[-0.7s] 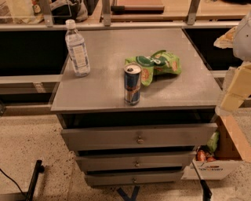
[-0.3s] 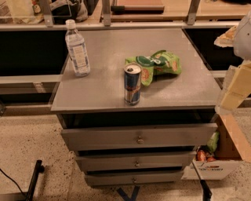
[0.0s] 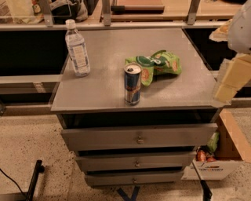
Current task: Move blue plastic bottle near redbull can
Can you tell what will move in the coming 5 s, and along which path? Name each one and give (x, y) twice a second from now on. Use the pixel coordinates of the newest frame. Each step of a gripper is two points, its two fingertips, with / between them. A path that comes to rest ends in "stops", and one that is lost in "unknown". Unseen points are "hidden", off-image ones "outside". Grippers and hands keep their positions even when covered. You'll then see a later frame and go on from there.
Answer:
robot gripper: (216, 105)/(210, 37) (200, 84)/(195, 23) (182, 63)/(180, 9) (158, 48)/(158, 0) (137, 48)/(138, 0) (123, 50)/(126, 2) (114, 51)/(117, 7) (104, 52)/(108, 12) (91, 54)/(96, 18) (77, 56)/(83, 24) (70, 54)/(76, 31)

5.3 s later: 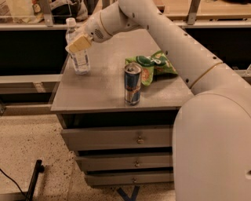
clear plastic bottle with blue label: (78, 47) (77, 47) (76, 47) (80, 45) (85, 48) (92, 52) (99, 56) (103, 58) (105, 59) stops
robot gripper: (67, 50)/(72, 36) (66, 50)/(70, 36) (65, 49)/(69, 35) (69, 47)/(73, 33) (75, 49)/(79, 35) (83, 54)/(86, 39) (91, 58)/(93, 42) (96, 60)/(97, 43) (100, 62)/(100, 44) (101, 61)/(101, 45) (104, 65)/(100, 38)

